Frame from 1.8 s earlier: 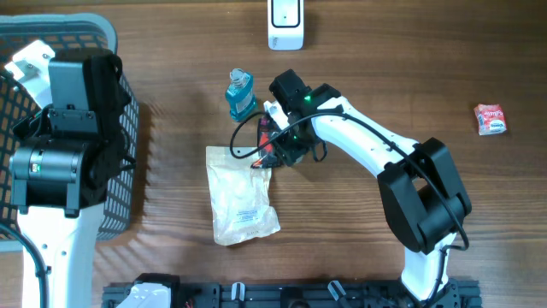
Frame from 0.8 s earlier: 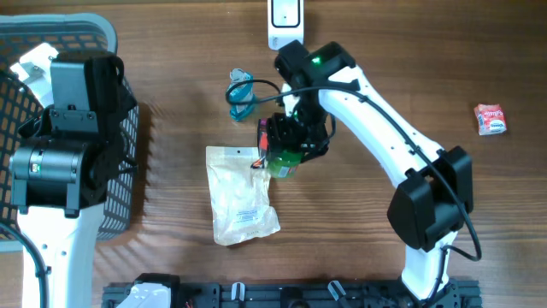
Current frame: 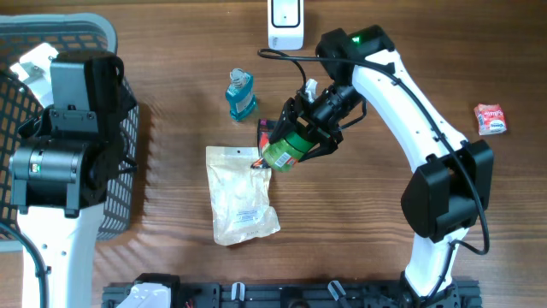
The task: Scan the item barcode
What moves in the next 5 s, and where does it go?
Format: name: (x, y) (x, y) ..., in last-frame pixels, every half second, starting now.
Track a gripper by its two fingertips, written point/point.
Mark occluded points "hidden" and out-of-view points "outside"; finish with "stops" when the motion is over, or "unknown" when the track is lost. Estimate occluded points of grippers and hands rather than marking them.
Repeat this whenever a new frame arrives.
green-lidded jar: (286, 149) (288, 126) (285, 17) (277, 4) (276, 4) (277, 5) (278, 6) hidden hidden hidden hidden
robot's right gripper: (272, 143)/(296, 158) (274, 122)/(298, 130) (277, 18)/(304, 16) (269, 2)/outside (267, 6)/outside (272, 3)/outside (274, 5)/outside outside (422, 46)/(454, 50) (470, 72)/(493, 89) (460, 82)/(479, 101)

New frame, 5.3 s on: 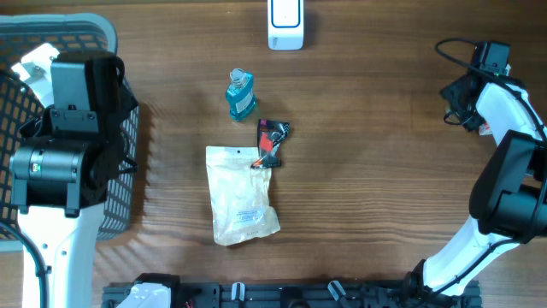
black and red packet: (270, 144) (270, 144) (270, 144) (270, 144) (270, 144) (269, 144) (271, 140) (277, 134) (283, 127) (283, 137) (283, 122)
robot's right gripper: (453, 98)/(469, 118) (452, 94)/(470, 128) (391, 50)/(422, 83) (262, 121)/(290, 131) (256, 136)/(280, 144) (254, 144)/(270, 150) (258, 143)/(259, 143) (257, 147)/(259, 148) (278, 138)/(279, 139) (286, 140)/(287, 142) (274, 112)/(274, 114)

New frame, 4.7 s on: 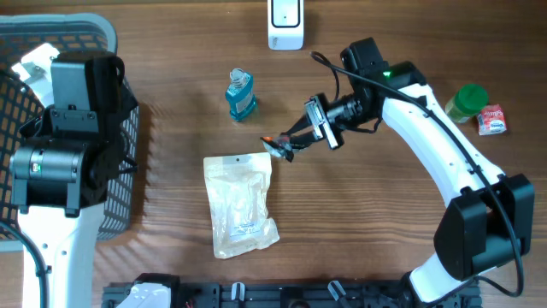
black and red packet: (281, 145) (285, 107) (316, 101) (341, 114) (350, 138) (347, 136) (343, 112) (322, 71) (319, 38) (297, 22) (283, 21)
robot's right gripper: (282, 138)/(283, 139) (287, 101)/(288, 103) (306, 87)/(306, 89) (351, 116)/(351, 117) (351, 130)/(351, 131) (349, 128)/(349, 129) (345, 118)/(345, 119) (323, 68)/(323, 69) (320, 41)/(320, 42) (296, 28)/(297, 29) (282, 15)/(283, 15)

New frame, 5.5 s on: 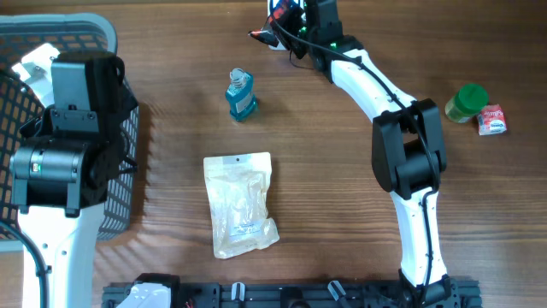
black and red packet: (275, 23) (275, 23) (309, 23) (458, 54) (498, 98) (506, 144) (510, 151) stops
robot's right gripper: (273, 24)/(273, 25) (273, 22)/(274, 23) (311, 28)/(312, 29) (489, 54)/(490, 55) (512, 120)/(512, 121) (499, 124)/(517, 159) (470, 44)/(502, 80) (298, 113)/(338, 113) (265, 178)/(293, 173) (256, 202)/(278, 197) (237, 217)/(255, 216)

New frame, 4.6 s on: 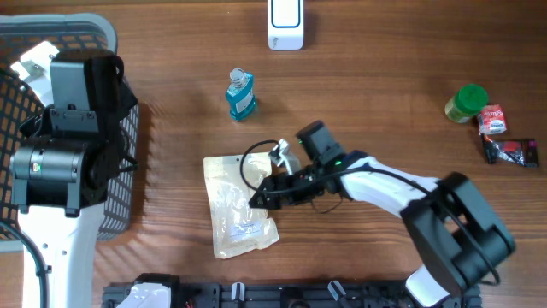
cream plastic food pouch: (239, 204) (240, 205) (238, 205) (261, 193) (310, 159) (354, 92) (326, 122) (307, 142) stops
robot's left gripper: (43, 116)/(97, 81) (43, 116)/(97, 81) (43, 116)/(97, 81) (43, 116)/(97, 81) (43, 116)/(97, 81) (43, 116)/(97, 81) (43, 116)/(97, 81) (43, 116)/(97, 81) (43, 116)/(97, 81) (43, 116)/(97, 81) (81, 104)/(132, 74)
robot's right gripper: (250, 206)/(271, 203) (238, 216)/(254, 215) (247, 215)/(247, 215) (261, 213)/(262, 213) (315, 178)/(315, 178) (357, 132)/(358, 132) (341, 129)/(341, 129) (295, 175)/(306, 152) (257, 209)/(291, 185) (290, 147)/(313, 147) (312, 145)/(342, 163)

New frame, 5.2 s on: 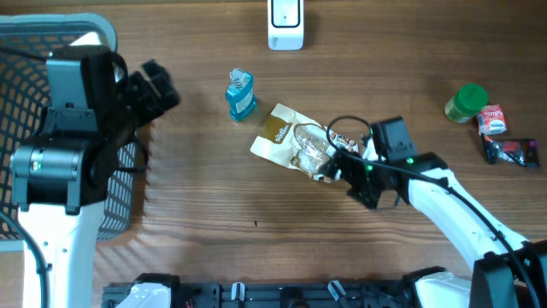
robot's left gripper: (118, 99)/(166, 74) (201, 114)/(241, 98) (281, 114)/(281, 114) (295, 134)/(295, 134) (300, 136)/(300, 136) (298, 140)/(298, 140) (298, 143)/(298, 143) (297, 146)/(297, 146) (295, 149)/(295, 149) (294, 152)/(294, 152) (307, 164)/(307, 164)
robot's right gripper: (320, 171)/(347, 192) (328, 180)/(342, 191) (332, 180)/(345, 191) (337, 176)/(347, 187) (336, 167)/(344, 176) (331, 155)/(338, 166) (314, 157)/(314, 157) (313, 184)/(313, 184) (321, 191)/(322, 192) (333, 158)/(353, 187) (334, 147)/(344, 176)

